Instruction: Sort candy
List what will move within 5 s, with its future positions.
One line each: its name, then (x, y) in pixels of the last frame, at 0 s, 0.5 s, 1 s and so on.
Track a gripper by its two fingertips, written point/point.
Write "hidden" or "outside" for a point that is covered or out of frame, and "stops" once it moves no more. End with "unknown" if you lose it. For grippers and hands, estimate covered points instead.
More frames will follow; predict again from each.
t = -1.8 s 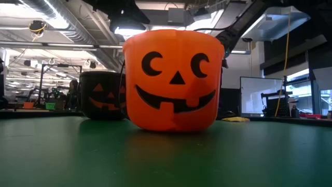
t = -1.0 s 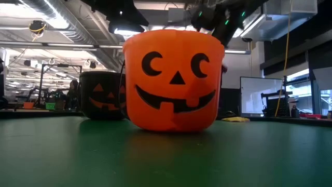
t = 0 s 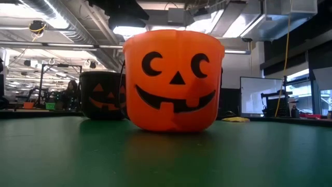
yellow candy packet: (236, 119) (236, 119) (236, 119) (236, 119) (234, 119) (235, 112) (261, 77) (310, 14) hidden hidden hidden
robot's left gripper: (146, 24)/(148, 18) (145, 25)/(148, 18) (145, 25)/(148, 19) (145, 28)/(148, 22) (149, 37)/(153, 32) stops
robot's right gripper: outside (323, 11)/(312, 30) (229, 72)/(238, 72) (232, 107)/(241, 107) (232, 121)/(242, 120) (239, 119)/(240, 119) (253, 82)/(253, 82) outside outside outside (216, 60)/(220, 62)

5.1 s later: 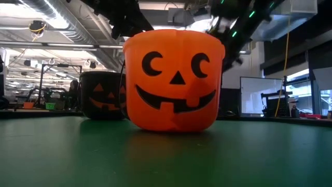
robot's right gripper: (208, 71)/(213, 73) (193, 98)/(197, 99) (190, 95)/(194, 96) (189, 95)/(198, 97) (192, 114)/(203, 114) (188, 108)/(194, 108) (193, 114)/(196, 114) (191, 98)/(191, 98) (191, 99)/(196, 99) (197, 117)/(202, 116) (197, 104)/(198, 104)

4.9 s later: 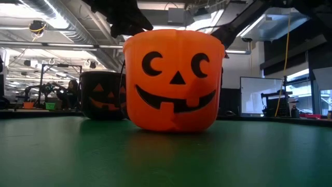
robot's left gripper: (149, 35)/(152, 29) (146, 40)/(149, 35) (150, 41)/(151, 39) (154, 28)/(154, 26) (155, 25)/(155, 24) (154, 26)/(154, 26) (151, 32)/(151, 32) (128, 48)/(128, 48) (118, 62)/(118, 62) (119, 50)/(124, 50) (138, 16)/(141, 13)
robot's right gripper: (198, 109)/(199, 109) (182, 70)/(182, 70) (161, 32)/(161, 32) (161, 34)/(161, 34) (160, 33)/(160, 34) (160, 33)/(160, 34) (160, 32)/(162, 38) (166, 39)/(171, 44) (168, 42)/(173, 46) (180, 65)/(187, 67) (193, 97)/(201, 98)

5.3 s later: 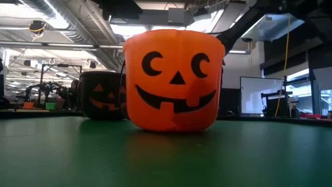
small green wrapped candy: hidden hidden hidden hidden hidden hidden (161, 30) (159, 29) (157, 28) hidden (117, 58)
robot's left gripper: (139, 16)/(142, 12) (140, 14)/(142, 9) (140, 14)/(142, 8) (138, 17)/(140, 12) (148, 37)/(149, 36) (153, 29)/(154, 32) (155, 25)/(155, 28) (155, 26)/(155, 27) (155, 27)/(155, 27) (142, 38)/(142, 38) (115, 56)/(115, 56)
robot's right gripper: (187, 105)/(196, 106) (192, 116)/(201, 116) (199, 117)/(199, 117) (192, 90)/(192, 90) (173, 49)/(173, 49) (169, 44)/(169, 44) (166, 41)/(166, 41) (163, 36)/(163, 36) (162, 34)/(162, 35) (175, 34)/(177, 38) (181, 48)/(184, 51)

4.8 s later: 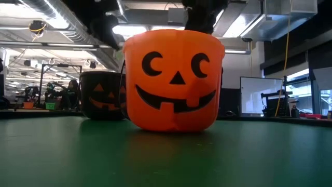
small green wrapped candy: (119, 55) (114, 64) (116, 64) hidden hidden hidden hidden hidden hidden hidden hidden
robot's left gripper: (120, 47)/(120, 47) (112, 59)/(112, 59) (116, 57)/(116, 57) (114, 59)/(117, 57) (121, 50)/(125, 48) (123, 47)/(127, 44) (124, 46)/(127, 43) (124, 46)/(127, 43) (124, 46)/(127, 43) (124, 44)/(128, 41) (125, 44)/(128, 40)
robot's right gripper: (182, 38)/(185, 41) (190, 57)/(192, 60) (199, 65)/(203, 68) (201, 74)/(205, 75) (196, 90)/(203, 93) (193, 112)/(201, 112) (198, 121)/(203, 121) (203, 99)/(204, 100) (190, 54)/(190, 57) (191, 26)/(189, 30) (190, 25)/(187, 35)

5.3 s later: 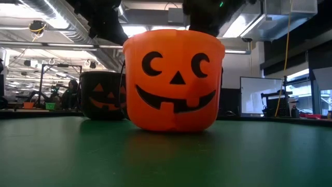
robot's left gripper: (125, 44)/(128, 40) (125, 40)/(127, 38) (125, 40)/(127, 38) (125, 40)/(127, 37) (126, 38)/(128, 36) (126, 38)/(128, 35) (126, 37)/(128, 34) (127, 33)/(129, 30) (129, 29)/(131, 24) outside outside
robot's right gripper: (180, 45)/(182, 51) (175, 85)/(181, 87) (166, 99)/(175, 100) (171, 113)/(183, 116) (175, 114)/(177, 115) (183, 101)/(183, 101) (182, 54)/(182, 54) (186, 13)/(186, 13) (186, 21)/(183, 30) outside outside

